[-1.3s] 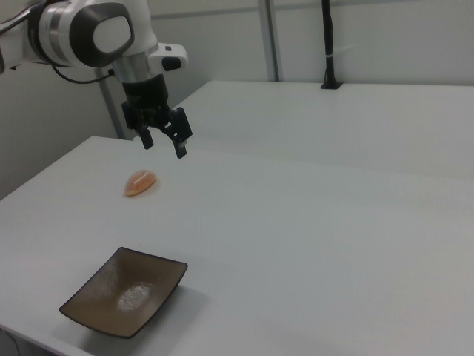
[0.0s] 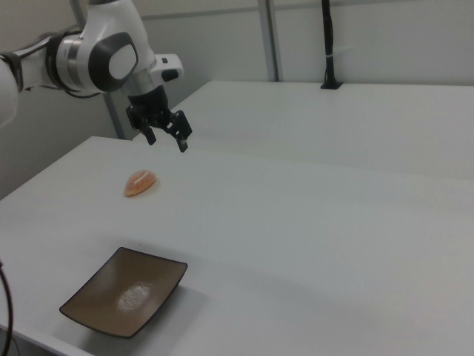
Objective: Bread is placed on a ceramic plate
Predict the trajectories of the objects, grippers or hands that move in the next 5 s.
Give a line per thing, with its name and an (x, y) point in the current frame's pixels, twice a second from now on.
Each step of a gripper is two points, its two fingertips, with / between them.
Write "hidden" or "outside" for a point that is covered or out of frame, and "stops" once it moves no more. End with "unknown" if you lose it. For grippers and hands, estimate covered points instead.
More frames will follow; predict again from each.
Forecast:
oval bread roll: (140, 183) (140, 183) (140, 183) (140, 183) (140, 184) (141, 184) (134, 184) (126, 183) (118, 182) (108, 226) (115, 266)
gripper: (184, 150)/(155, 144) (164, 152)/(142, 140) (147, 164)/(128, 153) (145, 175)/(127, 163) (148, 185)/(129, 174) (148, 188)/(133, 180) (147, 183)/(140, 179) (148, 166)/(141, 163) (126, 183)/(115, 182) (116, 228)/(103, 230) (125, 259)/(110, 259)

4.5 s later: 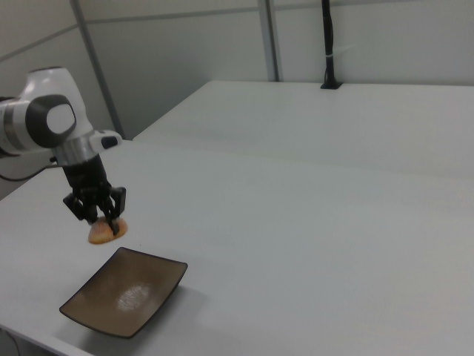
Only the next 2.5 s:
oval bread roll: (107, 230) (115, 269) (121, 295) stops
gripper: (116, 232)/(103, 234) (126, 260)/(110, 261) (135, 268)/(103, 269) (140, 222)/(108, 221) (167, 162)/(142, 155) (183, 159)/(156, 152)

